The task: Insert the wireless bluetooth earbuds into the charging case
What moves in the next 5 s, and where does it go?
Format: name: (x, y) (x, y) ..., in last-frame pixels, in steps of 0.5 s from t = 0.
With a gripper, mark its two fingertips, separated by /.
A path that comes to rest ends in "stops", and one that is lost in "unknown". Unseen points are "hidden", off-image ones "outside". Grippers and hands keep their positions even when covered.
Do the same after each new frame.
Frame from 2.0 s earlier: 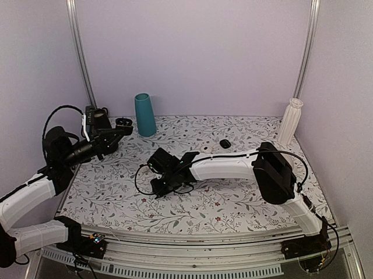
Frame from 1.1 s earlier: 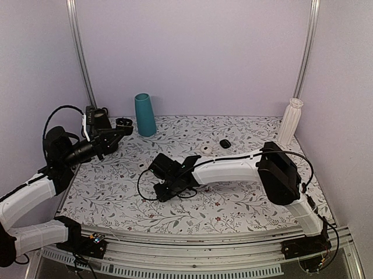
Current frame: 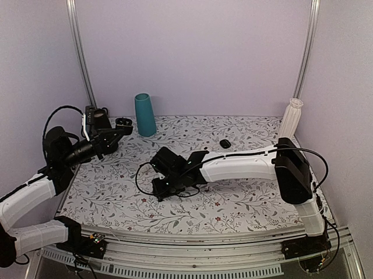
black charging case: (124, 126) (124, 127) (123, 127) (123, 127) (123, 127) (136, 135) (150, 144) stops
robot's left gripper: (122, 131)/(123, 132) (122, 131)/(123, 132) (121, 131)/(122, 132) (121, 131)/(122, 132) (121, 131)/(122, 132) (128, 136)/(129, 137) (148, 150)/(149, 151) (148, 149)/(149, 150) stops
robot's right gripper: (154, 194)/(162, 192) (158, 200)/(166, 198) (157, 202)/(165, 199) (157, 202)/(164, 199) (160, 202)/(165, 199) (172, 203)/(175, 201) (188, 208)/(191, 205) (191, 210)/(200, 202) (193, 213)/(204, 207) (191, 212)/(203, 205) (190, 212)/(199, 207)

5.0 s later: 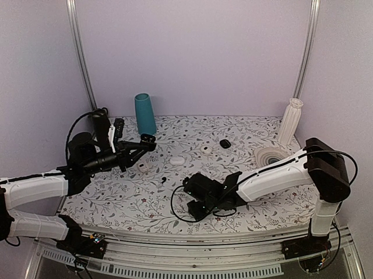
black charging case: (148, 142) (148, 143) (148, 143) (150, 146) (162, 157) (170, 167) (178, 177) (184, 185) (186, 186) (187, 188) (188, 190)
robot's left gripper: (146, 147)/(147, 148) (146, 147)/(147, 149) (146, 148)/(147, 150) (147, 150)/(149, 151) (160, 162)/(162, 164) (171, 174)/(172, 178) (177, 186)/(178, 190) (179, 188)/(180, 192) (181, 189)/(182, 194) (182, 191)/(183, 196) (184, 193)/(184, 197)
robot's right gripper: (190, 212)/(198, 207) (190, 211)/(196, 207) (189, 210)/(193, 207) (190, 209)/(193, 207) (194, 202)/(197, 200) (193, 194)/(196, 192) (191, 187)/(194, 185) (190, 193)/(193, 191) stops

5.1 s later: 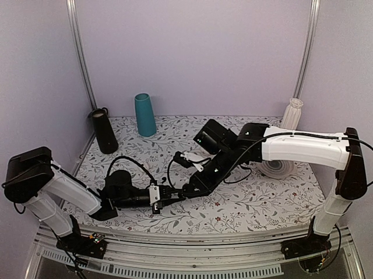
black charging case: (188, 190) (189, 191) (190, 191) (191, 190) (192, 188) (194, 186) (194, 185) (193, 183) (192, 181) (180, 165) (170, 152)
robot's left gripper: (184, 193)/(185, 198) (186, 195)/(187, 200) (187, 195)/(188, 200) (188, 193)/(189, 198) (190, 191)/(191, 196) (191, 190)/(192, 194) (191, 189)/(192, 193) (191, 186)/(192, 191) (187, 181)/(188, 186) (176, 167)/(177, 171) (167, 154)/(168, 157)
robot's right gripper: (189, 195)/(191, 193) (189, 197)/(192, 195) (189, 197)/(192, 195) (189, 195)/(191, 193) (190, 192)/(193, 191) (188, 191)/(195, 189) (188, 189)/(196, 187) (189, 186)/(199, 184) (188, 168)/(198, 166) (187, 163)/(197, 160) (182, 151)/(192, 144)

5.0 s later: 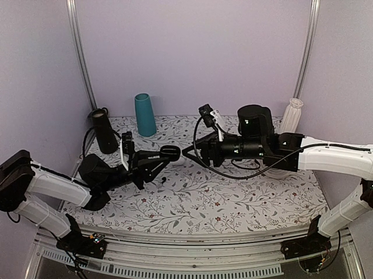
black charging case: (170, 153) (170, 144) (170, 146) (170, 146) (169, 148) (171, 150) (159, 139) (138, 128) (125, 123) (126, 125) (128, 126)
robot's left gripper: (167, 155)/(168, 158) (167, 146)/(168, 149) (167, 149)/(167, 152) (167, 148)/(167, 151) (167, 152)/(167, 156) (168, 154)/(167, 158) (160, 144)/(160, 147) (134, 130)/(135, 132) (124, 129)/(126, 131) (124, 130)/(126, 132) (126, 131)/(128, 133)
robot's right gripper: (183, 152)/(193, 145) (176, 144)/(186, 134) (176, 143)/(185, 133) (173, 147)/(181, 136) (173, 146)/(182, 135) (176, 140)/(185, 131) (175, 131)/(184, 123) (171, 140)/(185, 137) (163, 166)/(175, 165) (161, 173)/(170, 172) (162, 177)/(169, 175)

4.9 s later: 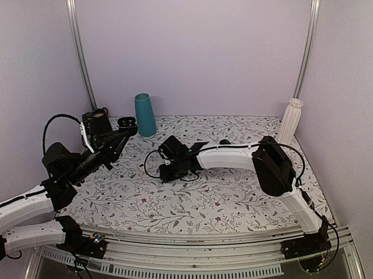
black charging case: (128, 126) (128, 127) (129, 127) (129, 127) (129, 127) (130, 127) (132, 128) (134, 130) (138, 131) (137, 131) (135, 129)
black earbud: (164, 180) hidden hidden hidden hidden hidden hidden hidden hidden hidden (189, 206)
robot's left gripper: (126, 131)/(128, 133) (127, 131)/(128, 133) (127, 132)/(129, 134) (128, 132)/(130, 134) (128, 132)/(130, 134) (128, 132)/(130, 134) (130, 133)/(132, 135) (133, 134)/(135, 136) (137, 136)/(138, 138) (136, 135)/(137, 137) (133, 134)/(135, 135)
robot's right gripper: (162, 177)/(169, 175) (162, 179)/(169, 177) (161, 178)/(167, 176) (160, 178)/(167, 175) (158, 175)/(164, 172) (158, 178)/(162, 175) (159, 178)/(161, 177) (175, 189)/(177, 188) (184, 203)/(189, 199) (181, 199)/(190, 195) (184, 201)/(192, 199)

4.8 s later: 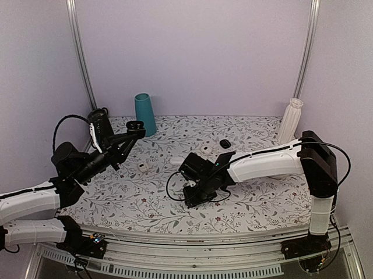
robot's right gripper: (186, 203)/(195, 200) (183, 201)/(190, 199) (185, 200)/(192, 198) (185, 203)/(192, 200) (185, 204)/(192, 201) (185, 205)/(190, 203) (187, 206)/(192, 202) (189, 208)/(198, 203) (195, 206)/(203, 202) (191, 208)/(199, 203) (190, 209)/(197, 204)

